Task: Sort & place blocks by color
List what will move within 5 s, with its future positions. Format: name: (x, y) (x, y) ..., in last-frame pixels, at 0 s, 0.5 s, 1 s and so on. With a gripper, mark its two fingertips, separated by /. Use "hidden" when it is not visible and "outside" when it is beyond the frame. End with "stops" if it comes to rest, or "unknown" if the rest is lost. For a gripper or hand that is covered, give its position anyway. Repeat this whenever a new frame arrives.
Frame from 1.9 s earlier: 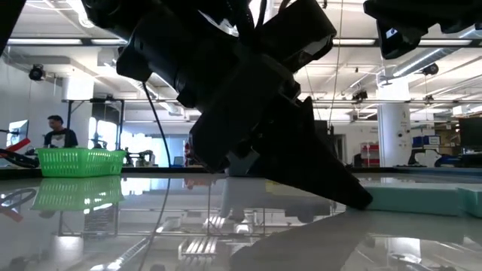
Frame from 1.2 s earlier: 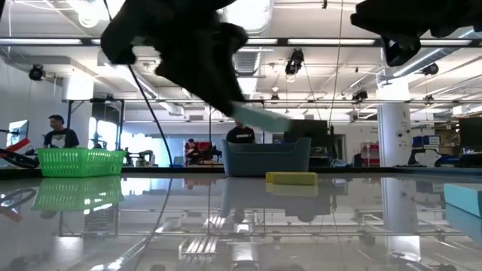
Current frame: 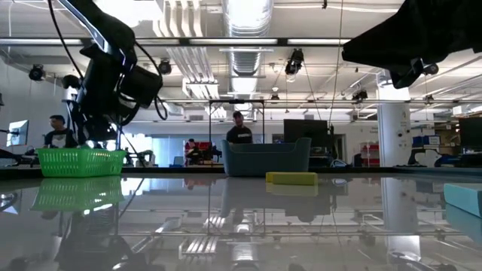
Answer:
robot's left gripper: (76, 133)/(79, 140) (78, 133)/(81, 141) (78, 135)/(82, 143) (78, 136)/(82, 144) (80, 137)/(84, 145) (79, 136)/(85, 147) (108, 116)/(115, 125) (167, 76)/(174, 72) (204, 43)/(209, 33) stops
robot's right gripper: (345, 51)/(344, 56) (345, 50)/(344, 54) (345, 50)/(344, 53) (345, 50)/(344, 53) (345, 50)/(344, 53) (345, 50)/(344, 53) (345, 50)/(344, 54) (336, 58)/(336, 62) (308, 105)/(308, 105) (315, 124)/(315, 124) (295, 159)/(295, 158)

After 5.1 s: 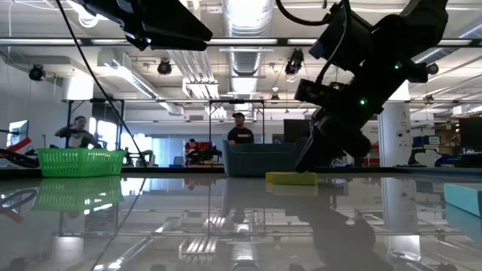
yellow block: (288, 177) (332, 177) (333, 177) (333, 177) (333, 177) (331, 146) (297, 98) (267, 116) hidden hidden hidden
robot's left gripper: (204, 45)/(209, 35) (203, 46)/(209, 36) (205, 50)/(212, 41) (206, 50)/(212, 43) (206, 51)/(212, 44) (201, 59)/(206, 53) (195, 42)/(197, 36) (190, 23)/(192, 18) (190, 27)/(191, 23) stops
robot's right gripper: (297, 168)/(297, 167) (334, 165)/(333, 163) (332, 127)/(332, 126) (328, 152)/(330, 149) (338, 188)/(339, 183) (334, 150)/(334, 148) (301, 82)/(301, 82) (275, 117)/(276, 116) (258, 150)/(259, 149) (254, 134)/(258, 133) (270, 101)/(273, 105)

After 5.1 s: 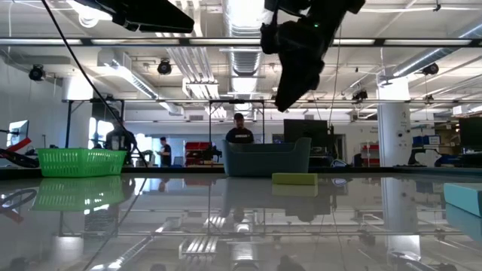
yellow block: (294, 178) (294, 178) (294, 178) (215, 177) (136, 175) (117, 175) (115, 175) (115, 175) (126, 176) (153, 178) (153, 178)
robot's left gripper: (190, 28)/(191, 23) (190, 28)/(191, 23) (190, 28)/(191, 23) (196, 14)/(200, 5) (201, 14)/outside (128, 145)/(137, 146) (106, 166)/(121, 168) (102, 160)/(116, 162) (114, 171)/(128, 174) (156, 145)/(168, 144) (144, 166)/(160, 164)
robot's right gripper: (278, 104)/(280, 108) (301, 148)/(303, 146) (295, 169)/(302, 168) (316, 182)/(316, 182) (302, 161)/(302, 161) (292, 149)/(292, 149) (290, 147)/(290, 147) stops

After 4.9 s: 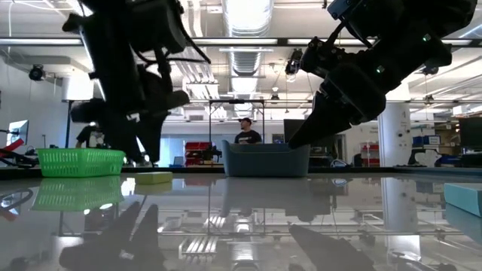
light blue block: (465, 199) (465, 199) (465, 199) (465, 199) (465, 199) (465, 199) (465, 199) (467, 199) (469, 199) (402, 147) (318, 81)
robot's left gripper: (140, 158)/(154, 157) (140, 182)/(162, 183) (164, 172)/(173, 172) (148, 79)/(142, 65) outside outside (58, 77)/(27, 63) (78, 72)/(55, 60) (101, 63)/(86, 53) (167, 34)/(154, 25) (207, 5)/outside
robot's right gripper: (290, 146)/(290, 146) (289, 145)/(289, 145) (284, 137)/(284, 137) (280, 129)/(280, 129) (280, 130)/(280, 130) (300, 128)/(300, 128) (410, 102)/(403, 104) outside/(426, 116) outside/(448, 206) (467, 211)/(428, 205) (271, 76)/(270, 75)

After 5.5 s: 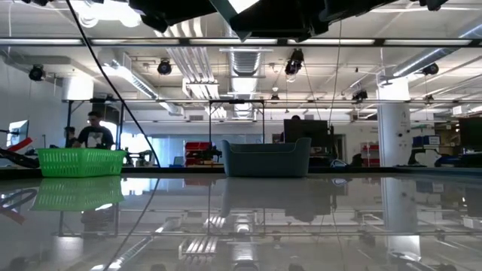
light blue block: (233, 15) (217, 40) (158, 102) (105, 135) (96, 131) (97, 139) (99, 153) hidden hidden hidden hidden
robot's left gripper: (223, 4)/outside (228, 6)/outside (150, 96)/(156, 99) (104, 125)/(111, 130) (96, 120)/(104, 126) (96, 121)/(105, 127) (96, 119)/(111, 130) (117, 93)/(128, 99) (101, 55)/(94, 53) (94, 20)/(93, 20) (96, 40)/(96, 39)
robot's right gripper: (235, 30)/(237, 33) (234, 31)/(237, 34) (257, 46)/(278, 48) (259, 47)/(276, 49) (260, 50)/(276, 50) (262, 55)/(277, 52) (278, 75)/(288, 73) (308, 87)/(313, 88) (352, 71)/(353, 76) (369, 75)/(371, 78) (378, 69)/(375, 72)

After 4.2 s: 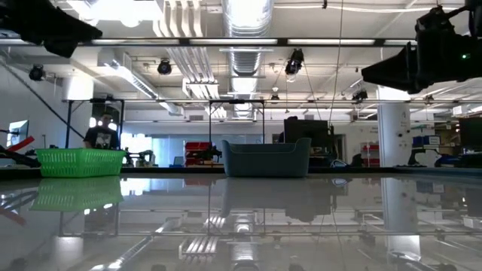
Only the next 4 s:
robot's left gripper: (98, 38)/(96, 37) (95, 25)/(95, 25) (96, 53)/(96, 53) (97, 59)/(96, 58) (97, 64)/(97, 64) (97, 69)/(97, 69) stops
robot's right gripper: (362, 72)/(363, 77) (374, 77)/(375, 79) (378, 73)/(375, 74) (377, 74)/(374, 80) (378, 71)/(375, 77) (381, 79)/(374, 83) stops

